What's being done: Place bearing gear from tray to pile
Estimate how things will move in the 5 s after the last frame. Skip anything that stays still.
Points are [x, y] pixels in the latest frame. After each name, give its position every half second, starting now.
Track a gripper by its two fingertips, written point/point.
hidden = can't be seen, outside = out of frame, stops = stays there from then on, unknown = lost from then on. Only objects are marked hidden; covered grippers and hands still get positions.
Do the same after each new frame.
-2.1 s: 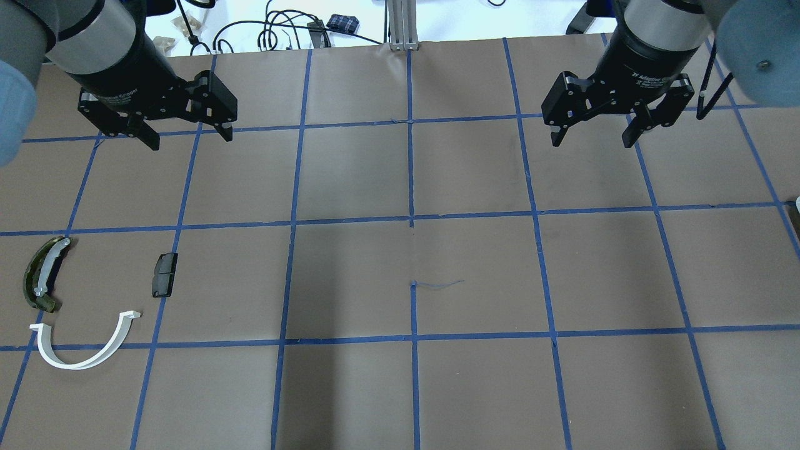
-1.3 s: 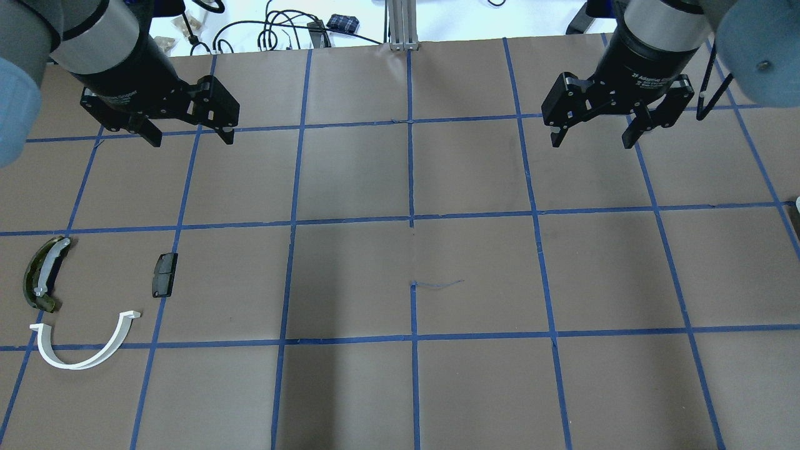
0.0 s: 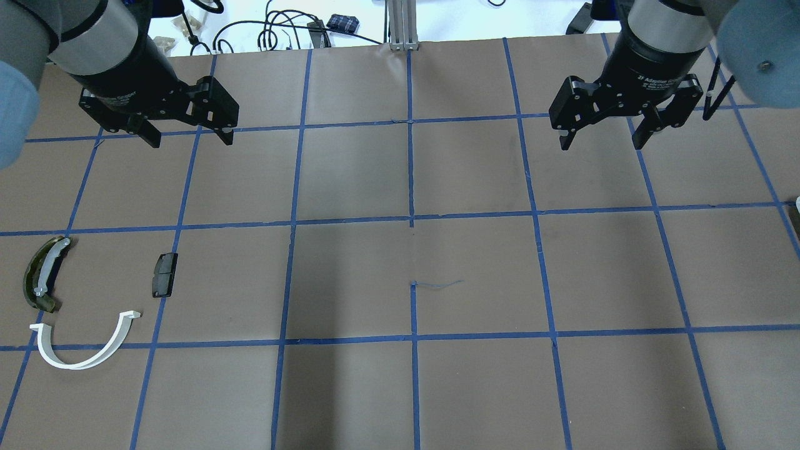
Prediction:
robot's right gripper: [566, 146]/[633, 145] [559, 144]/[626, 144] [585, 138]/[651, 140] [682, 130]/[751, 136] [772, 142]/outside outside outside outside outside outside outside

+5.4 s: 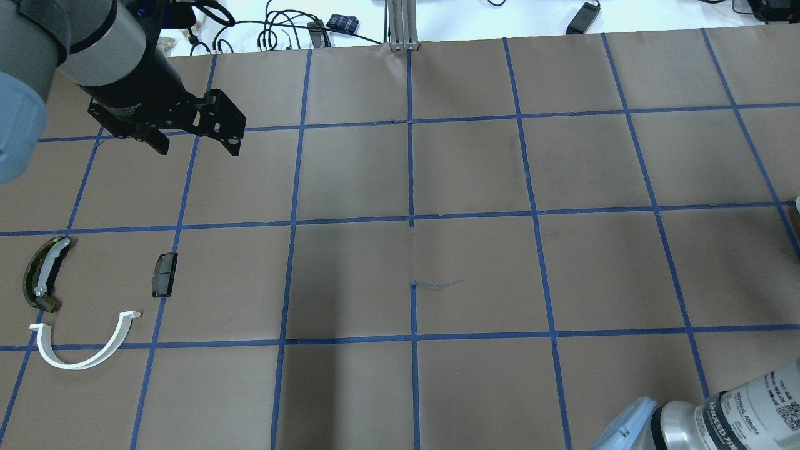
small black bearing gear: hidden hidden hidden hidden hidden [510, 198] [445, 231] [423, 242] [412, 246] stops
robot's left gripper: [170, 149]/[235, 149] [171, 150]/[236, 150] [171, 150]/[236, 150] [171, 150]/[236, 150] [171, 150]/[236, 151] [170, 149]/[235, 150] [171, 151]/[236, 152] [167, 153]/[232, 154] [172, 151]/[236, 149] [234, 149]/[291, 139] [323, 164]/[373, 153]
robot's right gripper: outside outside outside [747, 180]/[762, 180] [598, 175]/[610, 176] [496, 199]/[508, 200] [438, 233]/[450, 234] [412, 256]/[425, 256] [413, 245]/[444, 245] [511, 188]/[557, 191] [659, 171]/[709, 175]

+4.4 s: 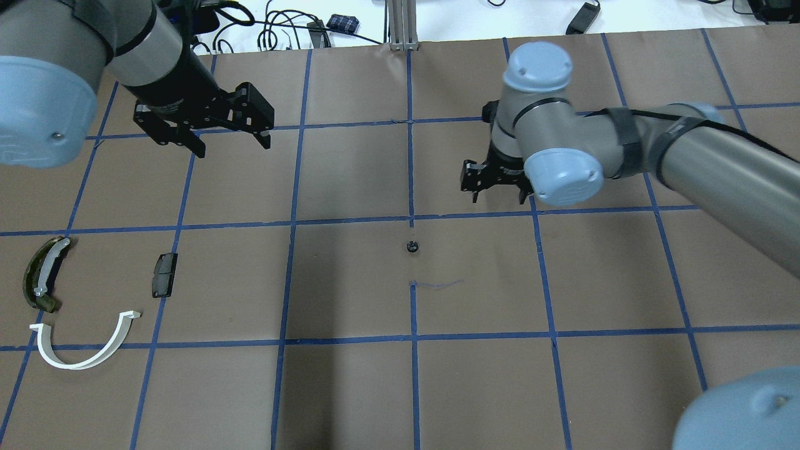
small black bearing gear: [412, 246] [412, 246] [412, 246] [412, 246] [412, 246] [412, 246] [412, 247] [411, 247] [397, 238] [342, 226] [261, 226]
robot's left gripper: [208, 151]/[268, 143] [306, 157]/[358, 145] [358, 195]/[405, 186] [385, 239]/[428, 231] [390, 255]/[431, 249] [388, 244]/[429, 238] [390, 251]/[424, 246] [399, 250]/[416, 248] [399, 243]/[413, 241] [341, 228]/[356, 228] [256, 224]/[271, 225]
robot's right gripper: [478, 202]/[521, 203] [621, 171]/[668, 175] [763, 184]/outside outside outside outside outside outside outside [799, 178]/outside [670, 156]/[683, 158]

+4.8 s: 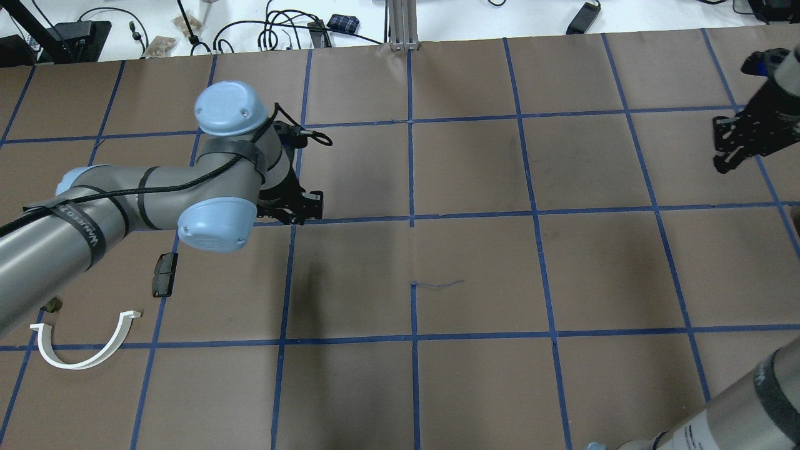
small black bearing gear: [292, 220] [216, 233] [140, 247] [124, 262] [136, 273] [136, 273] [136, 273] [136, 273] hidden hidden hidden
small black bearing gear: [722, 166] [606, 179] [490, 192] [431, 222] [413, 246] [404, 259] [404, 259] [404, 259] hidden hidden [404, 259]
robot's left gripper: [290, 222]/[305, 222] [203, 228]/[218, 229] [124, 247]/[139, 247] [114, 258]/[129, 257] [105, 240]/[148, 240] [163, 217]/[209, 215] [238, 217]/[284, 208] [318, 222]/[363, 209] [377, 235]/[421, 222] [383, 259]/[425, 250] [380, 260]/[422, 252]
robot's right gripper: [724, 162]/[737, 164] [589, 161]/[601, 165] [478, 185]/[489, 189] [429, 220]/[440, 224] [410, 248]/[421, 252] [402, 242]/[423, 249] [467, 189]/[513, 202] [587, 162]/[646, 173] [634, 119]/[707, 130] [599, 128]/[670, 135] [564, 166]/[633, 169]

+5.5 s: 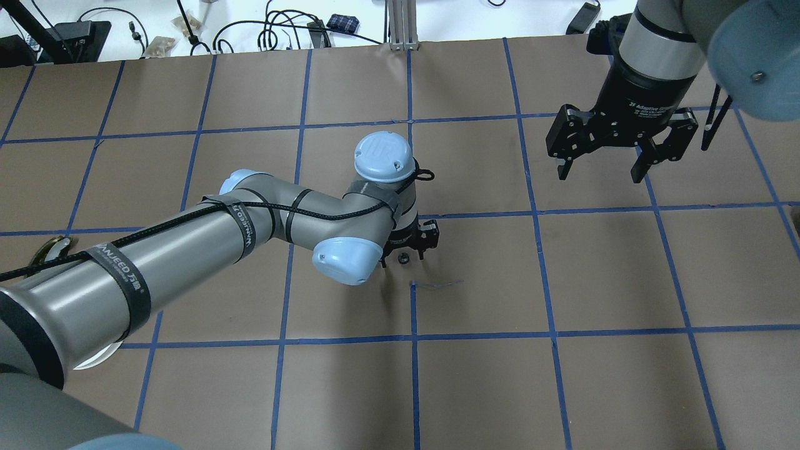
small black bearing gear: [404, 259] [371, 245] [338, 231] [305, 216] [219, 225] [128, 235] [120, 254] [119, 267] [123, 277] stops
robot's left gripper: [383, 262]/[421, 254] [395, 258]/[411, 254] [391, 248]/[402, 245] [315, 220]/[327, 218] [189, 216]/[201, 216] [119, 235]/[131, 235] [118, 251]/[129, 252] [112, 267]/[122, 268] [117, 276]/[128, 276] [107, 271]/[131, 272] [103, 220]/[148, 219]

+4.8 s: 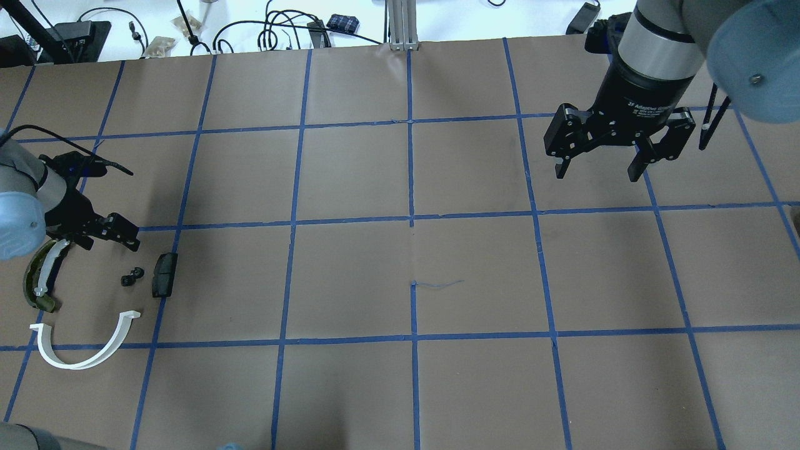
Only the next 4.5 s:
robot's left gripper: [96, 247]/[136, 247] [137, 180]/[187, 176] [187, 141]/[244, 134] [165, 134]/[231, 126] [157, 131]/[225, 123] [160, 127]/[227, 121] [158, 128]/[225, 123] stops

